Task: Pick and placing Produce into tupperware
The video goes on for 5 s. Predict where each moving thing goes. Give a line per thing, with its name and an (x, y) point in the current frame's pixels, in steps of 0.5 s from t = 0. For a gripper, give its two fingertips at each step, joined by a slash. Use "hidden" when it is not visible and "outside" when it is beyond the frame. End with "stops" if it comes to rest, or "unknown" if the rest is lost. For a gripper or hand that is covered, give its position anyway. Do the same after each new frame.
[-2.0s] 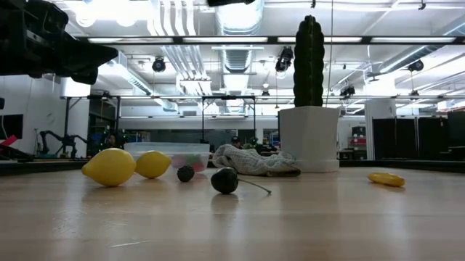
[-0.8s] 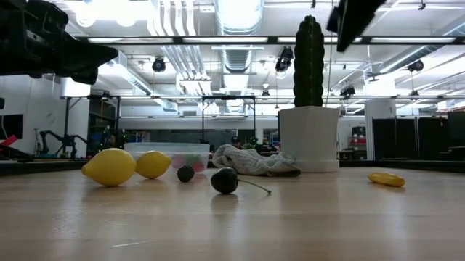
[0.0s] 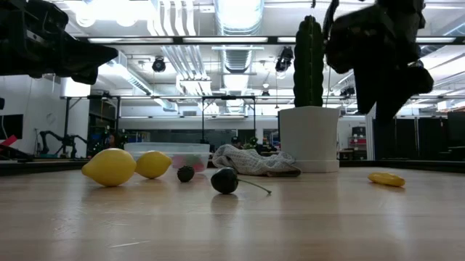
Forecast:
yellow baby corn: (387, 179) (387, 179) (387, 179) (387, 179) (387, 179) (387, 179) (385, 180) (376, 171) (324, 132) (276, 97) (241, 81)
robot's right gripper: (363, 114)/(379, 125) (359, 140)/(378, 146) (368, 153)/(389, 150) (384, 177)/(405, 170) (382, 187)/(404, 181) (385, 189)/(399, 185) (390, 188)/(393, 187) (384, 182)/(384, 182) (350, 159)/(350, 159) (259, 84)/(259, 84) (240, 79)/(240, 79)

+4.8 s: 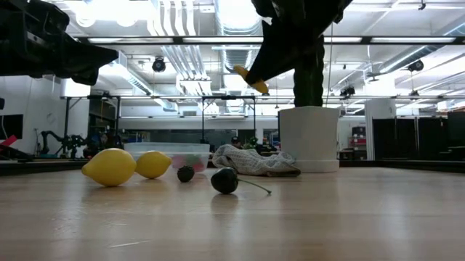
yellow baby corn: (251, 80) (227, 83) (197, 80) (188, 108) (182, 132) (188, 137) (189, 138) (189, 138) (189, 138) (188, 141) (189, 148)
robot's right gripper: (250, 83)/(250, 83) (227, 86)/(227, 86) (197, 83)/(197, 83) (174, 117)/(174, 117) (184, 137)/(184, 137) (189, 141)/(189, 141) (189, 142)/(190, 142) (188, 142)/(191, 142) (187, 142)/(191, 142) (183, 139)/(189, 139) (181, 139)/(186, 136)

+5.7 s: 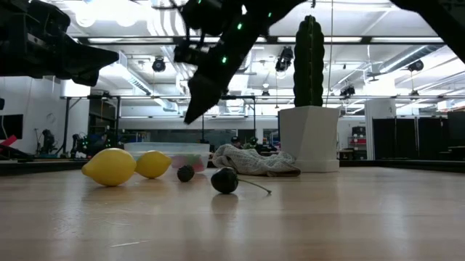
robot's right gripper: (187, 123)/(191, 118) (210, 25)/(208, 33) outside outside outside outside outside outside outside outside (381, 105)/(381, 105)

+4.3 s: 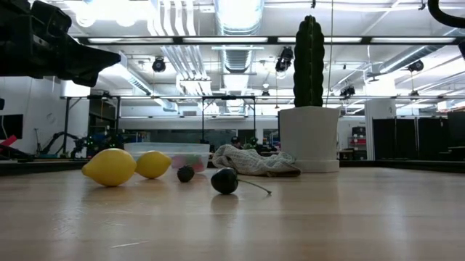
red strawberry: hidden (402, 112) (299, 49) (252, 36) (187, 70) (163, 105) (169, 121) (174, 130) (175, 157) (175, 164) (175, 164)
robot's right gripper: outside (460, 138)/(460, 138) (316, 58)/(316, 58) (268, 53)/(268, 53) (204, 79)/(204, 79) (180, 107)/(180, 107) (185, 122)/(185, 122) (188, 134)/(189, 134) (189, 136)/(190, 134) (186, 129)/(188, 127) (192, 56)/(193, 54)

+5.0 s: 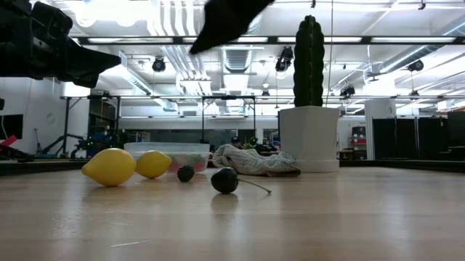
dark cherry with stem: (225, 181) (225, 181) (225, 181) (225, 181) (225, 181) (225, 181) (223, 181) (201, 163) (166, 91) (171, 103) (173, 119)
robot's right gripper: (192, 56)/(193, 54) outside (286, 16)/(280, 21) (273, 133)/(264, 129) (242, 180)/(239, 173) (245, 190)/(243, 183) (246, 189)/(246, 189) (221, 159)/(221, 159) (184, 90)/(184, 90) (183, 100)/(183, 100) (181, 114)/(181, 114)

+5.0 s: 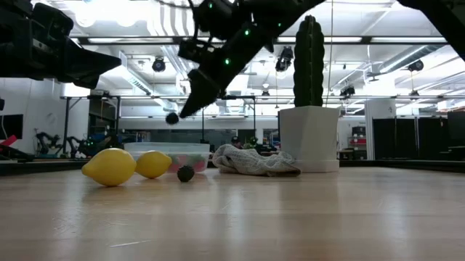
dark cherry with stem: (173, 119) (174, 137) (175, 152) (175, 157) stops
robot's left gripper: (117, 67)/(117, 67) (117, 68)/(117, 68) (117, 68)/(117, 68) (117, 68)/(117, 68) (117, 71)/(117, 71) (116, 72)/(116, 72) (116, 72)/(116, 72) (116, 72)/(116, 72) (116, 70)/(116, 70) (113, 39)/(113, 39) outside
robot's right gripper: (181, 114)/(181, 114) (181, 140)/(181, 140) (182, 141)/(182, 141) (182, 141)/(184, 140) (185, 102)/(185, 105) (184, 96)/(182, 96) (193, 108)/(195, 110) outside (322, 1)/(322, 1) (336, 18)/(336, 18) (320, 21)/(320, 21)

